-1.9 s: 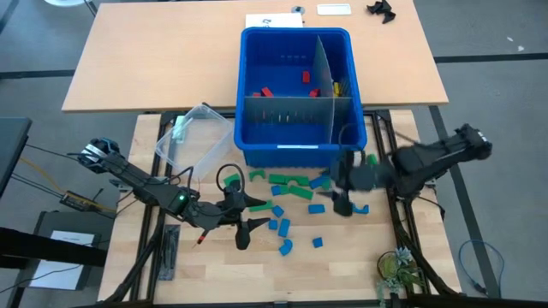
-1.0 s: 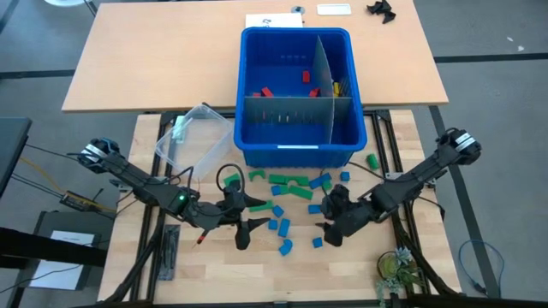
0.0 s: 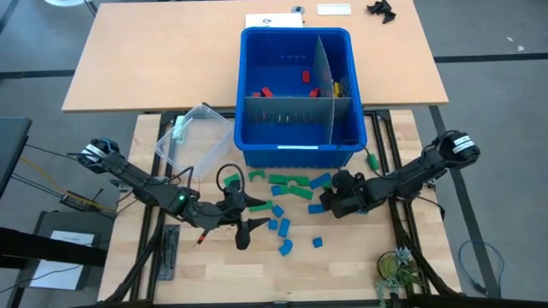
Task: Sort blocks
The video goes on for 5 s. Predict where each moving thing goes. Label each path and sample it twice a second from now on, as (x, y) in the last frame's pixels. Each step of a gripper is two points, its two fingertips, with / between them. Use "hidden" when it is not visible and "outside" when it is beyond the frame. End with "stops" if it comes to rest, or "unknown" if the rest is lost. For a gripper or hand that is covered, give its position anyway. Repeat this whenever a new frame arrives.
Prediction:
green cube: (326, 185) (324, 188) (319, 194) (309, 146) (304, 135) (299, 135) (295, 135) stops
robot's left gripper: (266, 204)/(270, 219) (266, 204)/(270, 219) (266, 204)/(270, 219) (266, 204)/(270, 219) (266, 204)/(270, 219) (266, 201)/(270, 217) (266, 201)/(270, 217) (268, 201)/(272, 216) (269, 200)/(272, 216) (270, 208)/(271, 224) (236, 194)/(244, 206)
robot's right gripper: (324, 188)/(335, 182) (323, 189)/(331, 182) (317, 198)/(320, 192) (302, 148)/(307, 141) (290, 144)/(295, 138) (288, 144)/(292, 138) (291, 136)/(296, 130) (301, 120)/(307, 114) (292, 133)/(303, 118) (295, 211)/(295, 189) (287, 227)/(291, 209)

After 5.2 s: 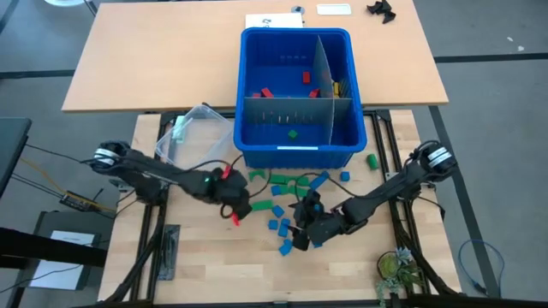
robot's left gripper: (236, 188)/(244, 198) (232, 173)/(240, 183) (236, 180)/(240, 187) (246, 189)/(249, 197) (272, 142)/(275, 151) (276, 110)/(280, 118) (256, 130)/(265, 148) (234, 189)/(242, 203) (235, 197)/(242, 208) stops

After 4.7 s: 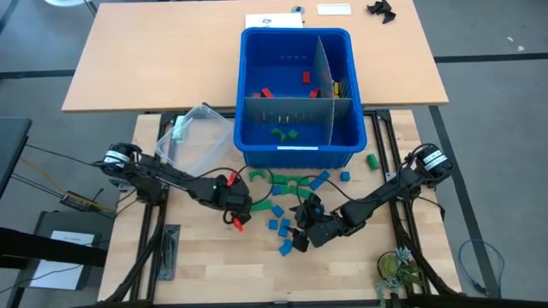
green cube: hidden hidden hidden hidden (275, 126) hidden (283, 144) stops
long green block: (260, 205) (260, 205) (260, 205) (260, 205) (260, 205) (260, 205) (260, 205) (260, 205) (260, 205) (260, 205) (270, 191)
robot's left gripper: (235, 196)/(243, 207) (236, 199)/(242, 209) (237, 202)/(241, 209) (251, 192)/(254, 199) (273, 112)/(279, 120) (269, 109)/(281, 124) (262, 168)/(268, 184) (254, 197)/(257, 211) (256, 199)/(258, 212) (256, 203)/(258, 210) (259, 189)/(261, 197)

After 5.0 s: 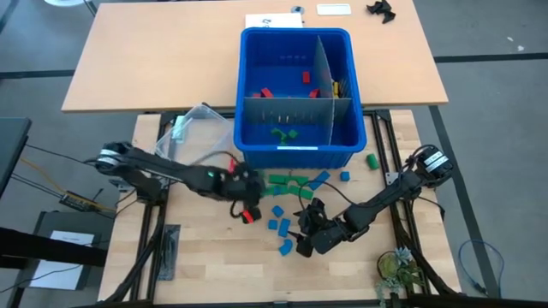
long green block: (270, 191) (263, 121) (264, 135) (264, 141) stops
green rectangular block: (277, 179) (277, 179) (277, 179) (277, 179) (277, 179) (277, 179) (277, 179) (277, 179) (277, 179) (278, 182) (279, 190)
blue cube: (276, 190) (276, 190) (276, 190) (276, 190) (276, 190) (276, 190) (276, 190) (276, 190) (276, 190) (277, 194) (280, 202)
robot's left gripper: (259, 189)/(261, 197) (258, 120)/(263, 127) (256, 113)/(266, 124) (260, 113)/(271, 125) (254, 169)/(259, 182) (248, 195)/(257, 206) (252, 179)/(264, 189) (250, 170)/(262, 178) (252, 172)/(263, 179) (262, 196)/(268, 206) (266, 187)/(271, 198)

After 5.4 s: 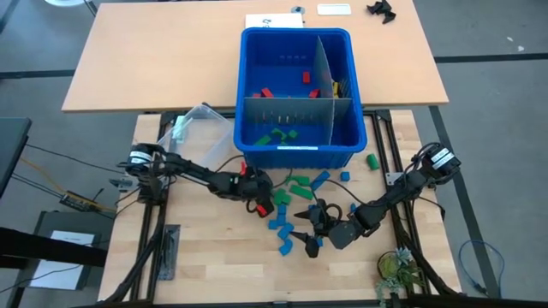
robot's left gripper: (265, 187)/(270, 196) (268, 195)/(269, 198) (272, 162)/(273, 165) (259, 113)/(262, 117) (262, 124)/(270, 137) (256, 199)/(259, 211) (256, 217)/(260, 229) (258, 216)/(262, 227) (256, 217)/(261, 229) (251, 218)/(254, 228) (247, 230)/(247, 231)
robot's right gripper: (289, 233)/(294, 216) (290, 233)/(295, 216) (291, 235)/(296, 218) (291, 232)/(296, 216) (290, 232)/(295, 216) (287, 225)/(290, 206) (288, 207)/(290, 190) (284, 207)/(285, 193) (285, 204)/(285, 197) (284, 204)/(285, 197) (277, 210)/(277, 202)

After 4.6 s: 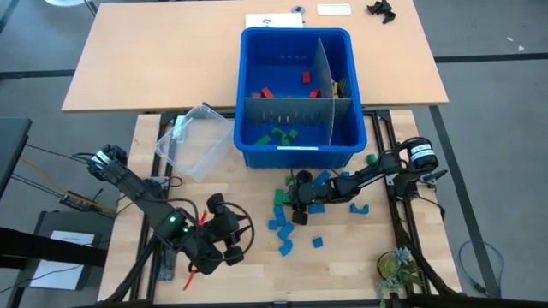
green cube: (287, 199) (278, 199) (284, 123) hidden (314, 136) stops
green cube: hidden hidden (304, 181) (304, 181) (304, 181) hidden hidden hidden hidden hidden (360, 187)
long green block: hidden hidden (303, 192) (303, 192) (303, 192) (301, 192) (294, 204) (294, 204) (294, 204) (294, 196) (292, 164)
long blue block: (319, 181) (319, 181) (319, 181) (319, 181) (319, 181) (319, 181) (320, 181) (320, 181) (323, 179) (331, 174) (331, 173)
robot's left gripper: (249, 217)/(252, 225) (246, 232)/(246, 232) (247, 204)/(247, 205) (248, 209)/(248, 210) stops
robot's right gripper: (284, 203)/(285, 197) (273, 207)/(274, 199) (279, 127)/(283, 120) (294, 162)/(298, 145) (299, 200)/(301, 185) (297, 193)/(299, 181) (292, 207)/(293, 196) (298, 210)/(299, 193) (289, 212)/(293, 197) (293, 205)/(294, 198) (288, 183)/(289, 175)

